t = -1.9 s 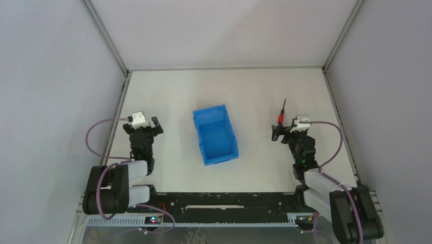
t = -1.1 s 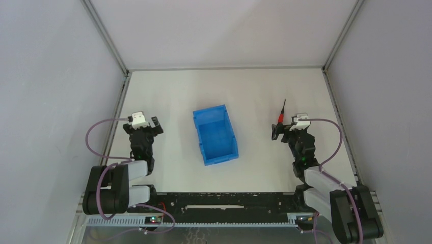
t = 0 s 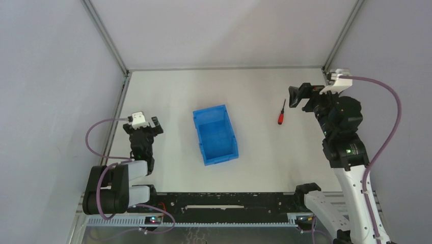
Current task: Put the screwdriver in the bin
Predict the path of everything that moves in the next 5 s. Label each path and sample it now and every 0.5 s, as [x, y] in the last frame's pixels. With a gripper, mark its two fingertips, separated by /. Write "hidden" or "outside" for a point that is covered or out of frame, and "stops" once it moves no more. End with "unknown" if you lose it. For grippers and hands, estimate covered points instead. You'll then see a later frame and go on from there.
red-handled screwdriver: [282, 112] [282, 112] [282, 112] [282, 112] [282, 112] [282, 112] [285, 104] [297, 81] [301, 70] [276, 73] [244, 82]
right gripper: [292, 106]/[305, 111] [292, 104]/[306, 109] [280, 102]/[291, 105] [275, 110]/[287, 113] [274, 116]/[284, 119] [277, 118]/[283, 120] [281, 111]/[286, 112] [291, 95]/[296, 96] [294, 89]/[300, 89] [272, 95]/[279, 93] [243, 102]/[249, 100]

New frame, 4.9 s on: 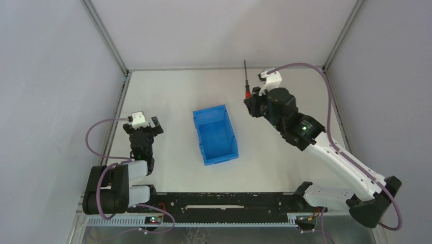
red-handled screwdriver: [246, 81] [226, 87] [212, 99] hidden hidden hidden [215, 139] stops
right gripper: [246, 101]/[252, 99] [227, 105]/[233, 103] [215, 114]/[220, 112] [214, 136]/[218, 134] [214, 146]/[219, 143] [213, 147]/[221, 144] [211, 142]/[221, 139] [208, 130]/[219, 128] [209, 121]/[221, 121] [233, 104]/[245, 104] [266, 92]/[279, 93]

